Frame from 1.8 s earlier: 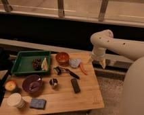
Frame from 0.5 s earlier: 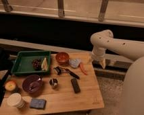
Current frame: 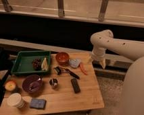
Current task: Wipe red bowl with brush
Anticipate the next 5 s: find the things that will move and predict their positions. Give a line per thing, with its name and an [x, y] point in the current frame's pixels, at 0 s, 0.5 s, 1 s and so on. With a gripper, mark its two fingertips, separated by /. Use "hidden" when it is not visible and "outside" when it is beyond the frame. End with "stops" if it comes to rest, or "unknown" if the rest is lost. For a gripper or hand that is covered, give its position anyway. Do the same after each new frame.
robot's right gripper: [90, 63]/[105, 67] [88, 63]/[104, 66] [74, 63]/[89, 62] [62, 66]/[75, 61] [61, 66]/[74, 61] [57, 65]/[68, 59] [60, 66]/[72, 62] [60, 67]/[72, 62] [62, 71]/[73, 67] [63, 72]/[74, 68] [63, 73]/[71, 70]

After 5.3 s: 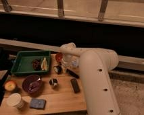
black-handled brush: [66, 71] [64, 71] [64, 71] [68, 70] [76, 69] [76, 63] [70, 58] [65, 58] [64, 57] [64, 56] [63, 55]
black rectangular remote: [76, 86] [75, 88] stops
robot's right gripper: [65, 73]/[70, 71] [67, 72]/[67, 72] [68, 71]/[68, 71] [72, 71]/[73, 71] [80, 71]/[80, 70] [80, 63]/[81, 63] [75, 59]/[76, 58] [70, 58]/[71, 58] [72, 58]/[72, 58] [68, 55]/[68, 55] [67, 55]/[68, 55]

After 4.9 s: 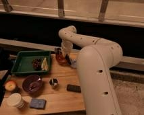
black-handled brush: [63, 55] [64, 57] [67, 55] [67, 56] [67, 57] [70, 58] [71, 55] [67, 54] [68, 58] [68, 55] [63, 55]
robot's right gripper: [67, 55]/[68, 55] [68, 57]/[69, 57] [71, 56]/[72, 55] [72, 55]/[73, 55] [71, 55]/[72, 55] [74, 58]/[75, 58] [75, 56]/[76, 56] [71, 54]/[72, 54] [72, 58]/[72, 57] [72, 55]/[73, 55] [67, 55]/[67, 54]

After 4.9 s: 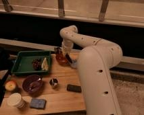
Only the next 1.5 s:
black-handled brush: [63, 54] [65, 59] [67, 56] [61, 55]
robot's right gripper: [67, 54]/[68, 54] [68, 59]/[69, 58] [71, 56]/[72, 56] [64, 54]/[65, 54]

